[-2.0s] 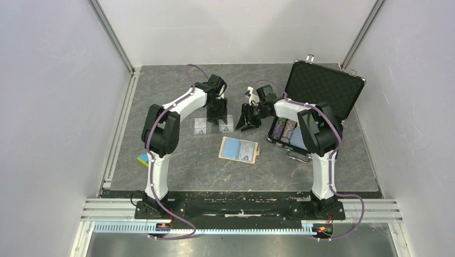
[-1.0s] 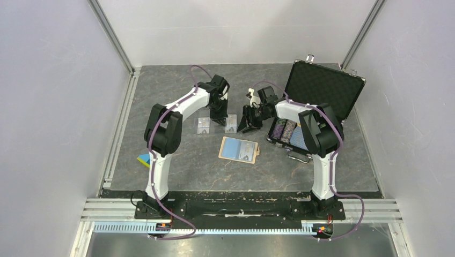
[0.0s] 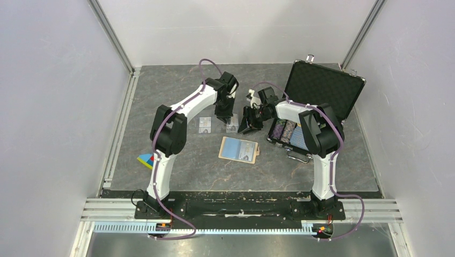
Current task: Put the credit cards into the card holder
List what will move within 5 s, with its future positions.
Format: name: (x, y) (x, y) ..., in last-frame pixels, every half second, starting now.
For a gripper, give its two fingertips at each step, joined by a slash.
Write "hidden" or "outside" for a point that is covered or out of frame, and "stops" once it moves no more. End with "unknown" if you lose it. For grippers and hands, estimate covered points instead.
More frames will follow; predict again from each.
silver credit card: (232, 124) (231, 124) (230, 123) (234, 116) (237, 112) (237, 114) (237, 122) (246, 145) (244, 146) (243, 148) (241, 149)
robot's left gripper: (228, 123)/(230, 123) (234, 122)/(237, 122) (233, 121)/(233, 121) (229, 109)/(229, 109) (234, 115)/(234, 115) (234, 119)/(234, 119) (232, 125)/(235, 122) (215, 144)/(218, 143) (217, 154)/(217, 154) stops
robot's right gripper: (238, 132)/(243, 133) (238, 132)/(243, 133) (238, 130)/(245, 131) (240, 117)/(246, 120) (239, 116)/(242, 118) (240, 115)/(241, 116) (239, 122)/(239, 122) (249, 146)/(249, 146) (247, 152)/(247, 152) (244, 148)/(244, 148) (241, 148)/(241, 148)

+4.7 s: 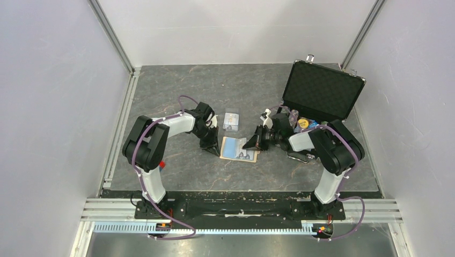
robot's left gripper: (220, 155)/(220, 155) (220, 155)/(220, 155) (220, 156)/(220, 156) (222, 156)/(222, 156) (222, 157)/(222, 157) (222, 149)/(224, 149) (226, 146)/(230, 145) (226, 147)/(232, 145) (229, 149)/(233, 148) (237, 144)/(237, 144) (248, 145)/(256, 145)
robot's right gripper: (243, 148)/(243, 148) (238, 149)/(238, 149) (236, 150)/(239, 151) (234, 150)/(238, 151) (230, 151)/(234, 152) (231, 150)/(240, 151) (237, 151)/(240, 151) (241, 152)/(241, 152) (242, 152)/(242, 152) (244, 149)/(244, 149) (256, 129)/(257, 129)

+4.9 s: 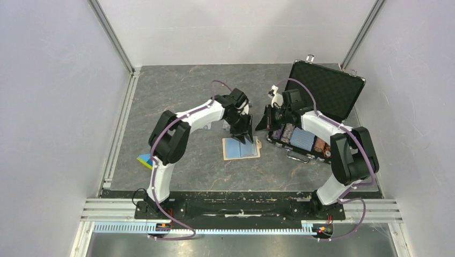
robot's left gripper: (246, 143)/(253, 142) (252, 140)/(260, 138) (219, 115)/(226, 111) (221, 125)/(227, 124) (227, 122)/(229, 122) (226, 123)/(229, 123) (226, 122)/(229, 122) (234, 120)/(235, 120) (232, 123)/(232, 123) (228, 113)/(228, 113) (232, 119)/(232, 119)
robot's right gripper: (256, 130)/(256, 130) (257, 127)/(259, 127) (242, 119)/(248, 120) (238, 121)/(243, 123) (237, 123)/(238, 123) (235, 124)/(236, 124) (236, 124)/(236, 124) (236, 125)/(236, 126) (235, 126)/(236, 127) (234, 121)/(241, 123) (242, 122)/(249, 124)

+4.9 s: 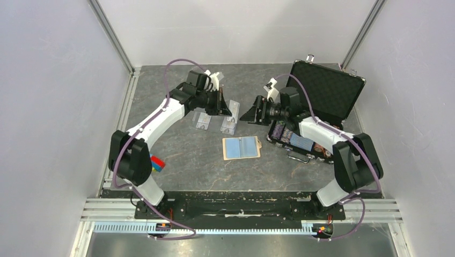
clear plastic card tray: (216, 124) (216, 124) (216, 122) (215, 118) (214, 114) stops
silver credit card: (232, 111) (234, 125) (232, 136) (232, 129) (235, 133) (239, 138) (239, 139) (239, 143) (240, 146) stops
robot's left gripper: (231, 115)/(231, 115) (233, 128)/(233, 128) (228, 141)/(228, 141) (230, 130)/(230, 130) (231, 133)/(231, 133) (238, 140)/(238, 140) (238, 140)/(238, 140) (237, 144)/(237, 144) (239, 147)/(239, 147) (240, 148)/(240, 148) (242, 149)/(242, 149)
robot's right gripper: (240, 120)/(247, 122) (247, 134)/(256, 135) (252, 143)/(262, 144) (252, 141)/(262, 141) (252, 145)/(263, 145) (254, 151)/(263, 150) (257, 151)/(263, 151) stops

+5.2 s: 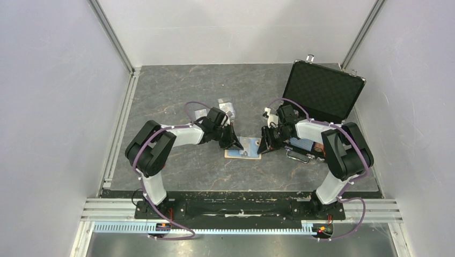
robot's left gripper: (243, 149)/(243, 149) (242, 151)/(246, 150) (237, 150)/(248, 149) (238, 149)/(249, 149) (247, 148)/(257, 148) (243, 144)/(254, 144) (217, 139)/(228, 136) (219, 143)/(229, 140) (224, 143)/(232, 140) (228, 138)/(235, 135) (236, 139)/(243, 136)
robot's right gripper: (258, 153)/(261, 153) (258, 153)/(261, 153) (258, 153)/(260, 153) (258, 153)/(260, 153) (257, 153)/(260, 153) (257, 153)/(261, 153) (250, 144)/(259, 142) (253, 147)/(263, 143) (257, 146)/(258, 145) (256, 146)/(257, 146) (246, 147)/(247, 147)

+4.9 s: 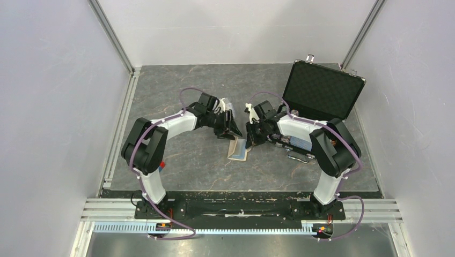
robot's left gripper: (235, 138)/(242, 136) (239, 142)/(241, 141) (240, 144)/(240, 144) (241, 144)/(242, 144) (247, 145)/(252, 144) (250, 145)/(254, 144) (252, 145)/(252, 145) (245, 147)/(245, 147) (244, 144)/(244, 144) (243, 143)/(246, 143) (245, 140)/(248, 140)

